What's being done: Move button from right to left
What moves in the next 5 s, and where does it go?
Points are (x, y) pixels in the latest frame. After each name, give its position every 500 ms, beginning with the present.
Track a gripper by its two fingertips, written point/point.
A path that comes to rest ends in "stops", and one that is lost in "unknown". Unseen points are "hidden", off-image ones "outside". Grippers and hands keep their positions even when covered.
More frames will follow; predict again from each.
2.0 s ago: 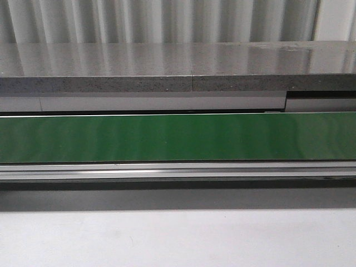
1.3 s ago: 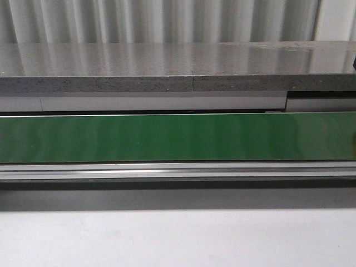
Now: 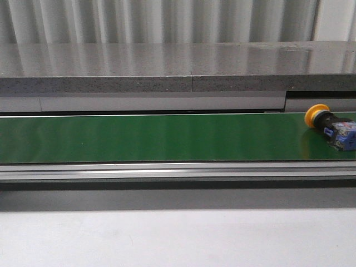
yellow-capped push button: (334, 127) (313, 128) (295, 128) (275, 129) (255, 129) (234, 129) (211, 129) (191, 129) (173, 129) (156, 127) (139, 126)
robot's left gripper: outside outside outside outside outside outside outside (37, 51)/(75, 48) (99, 85)/(139, 75) (129, 139)/(171, 127) (122, 164)/(157, 158)

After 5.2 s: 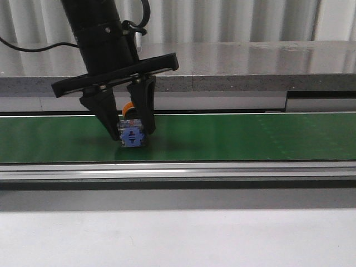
yellow-capped push button: (132, 125) (78, 64) (34, 26) hidden hidden hidden hidden hidden hidden hidden hidden
robot's left gripper: (127, 156)/(151, 152) (99, 82)/(120, 78) outside outside outside outside outside outside outside stops

